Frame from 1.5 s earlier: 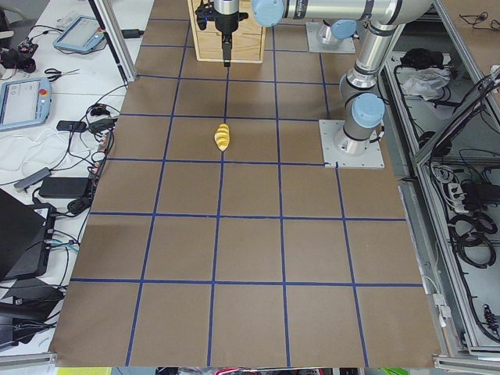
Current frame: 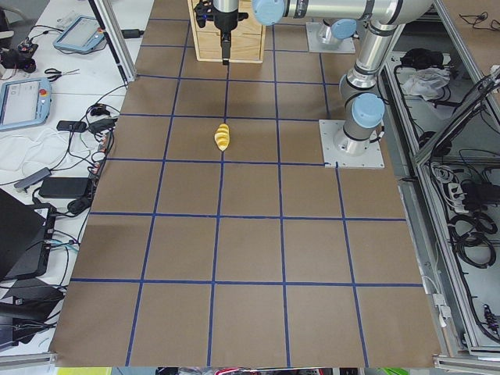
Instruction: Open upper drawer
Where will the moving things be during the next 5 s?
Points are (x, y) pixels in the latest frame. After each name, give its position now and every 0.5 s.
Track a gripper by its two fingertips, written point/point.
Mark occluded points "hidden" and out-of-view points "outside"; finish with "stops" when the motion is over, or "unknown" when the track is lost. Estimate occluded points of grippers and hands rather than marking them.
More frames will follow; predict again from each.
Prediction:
black robot gripper: (226, 65)/(226, 60) (225, 60)/(225, 55) (224, 54)/(225, 50) (224, 46)/(225, 42) (226, 31)/(229, 28) (227, 31)/(229, 28) (227, 32)/(230, 29) (227, 33)/(231, 31) (228, 34)/(231, 32) stops

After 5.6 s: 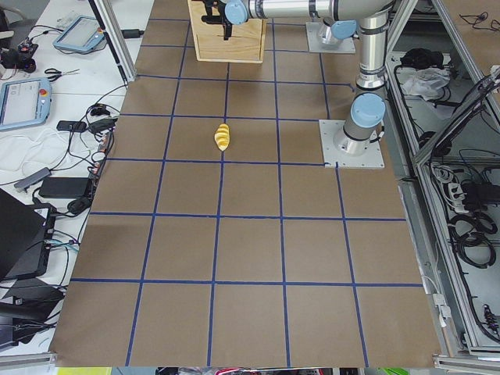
wooden drawer with black handle: (227, 18) (227, 19) (227, 20) (227, 22) (227, 24) (227, 25) stops
black robot gripper: (226, 40)/(230, 37) (225, 41)/(228, 38) (223, 43)/(227, 39) (221, 45)/(225, 41) (220, 48)/(223, 44) (219, 52)/(222, 47) (218, 54)/(220, 50) (218, 55)/(220, 51) (216, 56)/(218, 52) (213, 59)/(215, 54) (214, 65)/(215, 59)

